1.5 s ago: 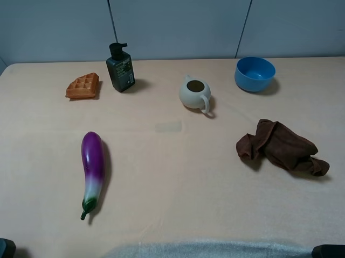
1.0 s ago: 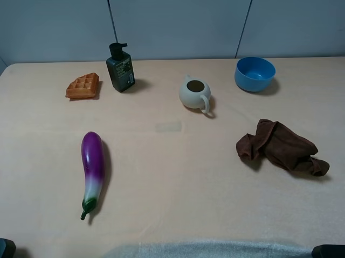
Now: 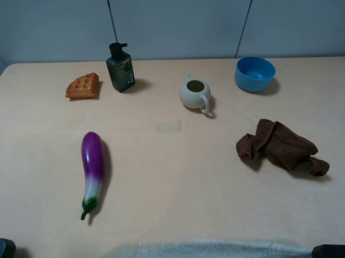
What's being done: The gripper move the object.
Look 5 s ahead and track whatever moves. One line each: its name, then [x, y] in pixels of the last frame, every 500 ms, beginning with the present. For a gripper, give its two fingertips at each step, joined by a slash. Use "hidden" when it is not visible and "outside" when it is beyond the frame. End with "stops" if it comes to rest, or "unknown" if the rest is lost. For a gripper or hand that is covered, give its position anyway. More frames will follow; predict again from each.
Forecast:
black gripper: outside outside [314, 24]/[344, 23] [296, 30]/[344, 27] [277, 38]/[321, 34] [269, 52]/[307, 50] [265, 62]/[300, 64] [258, 73]/[291, 76] [256, 78]/[284, 80] [262, 77]/[279, 78] [268, 77]/[272, 77]

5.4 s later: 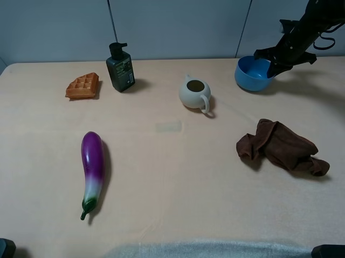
blue bowl: [254, 74] [255, 72] [261, 60] [267, 47] [273, 30] [257, 22] [233, 14] [199, 19] [173, 52] [154, 95] [139, 124]
black gripper: [268, 77]/[271, 77] [269, 76]/[272, 76] [276, 64]/[280, 64] [284, 51]/[288, 51] [291, 33]/[296, 33] [274, 24]/[280, 24] [251, 17]/[258, 16] [221, 21]/[227, 19] [198, 50]/[203, 48] [178, 91]/[182, 88] [162, 119]/[166, 117]

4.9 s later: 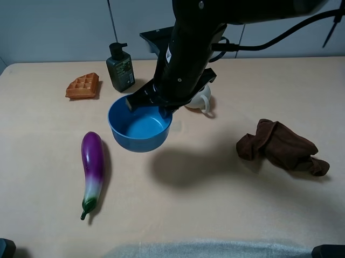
blue bowl: [140, 123] [135, 133] [137, 146] [142, 153] [146, 159] stops
black gripper: [163, 117]/[167, 115] [158, 129]/[161, 127] [159, 141]/[162, 139] [160, 144]/[163, 142] [160, 147]/[164, 145] [152, 152]/[175, 140] [148, 149]/[176, 135] [144, 146]/[180, 129] [138, 142]/[181, 124] [149, 131]/[196, 112] [163, 120]/[214, 98]

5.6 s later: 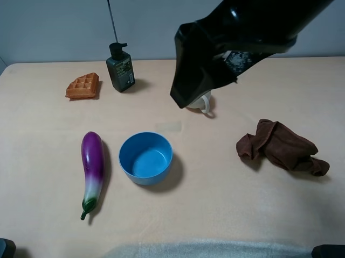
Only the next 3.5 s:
black gripper: [180, 106]/[235, 81] [240, 71]/[321, 49] outside outside outside outside outside outside

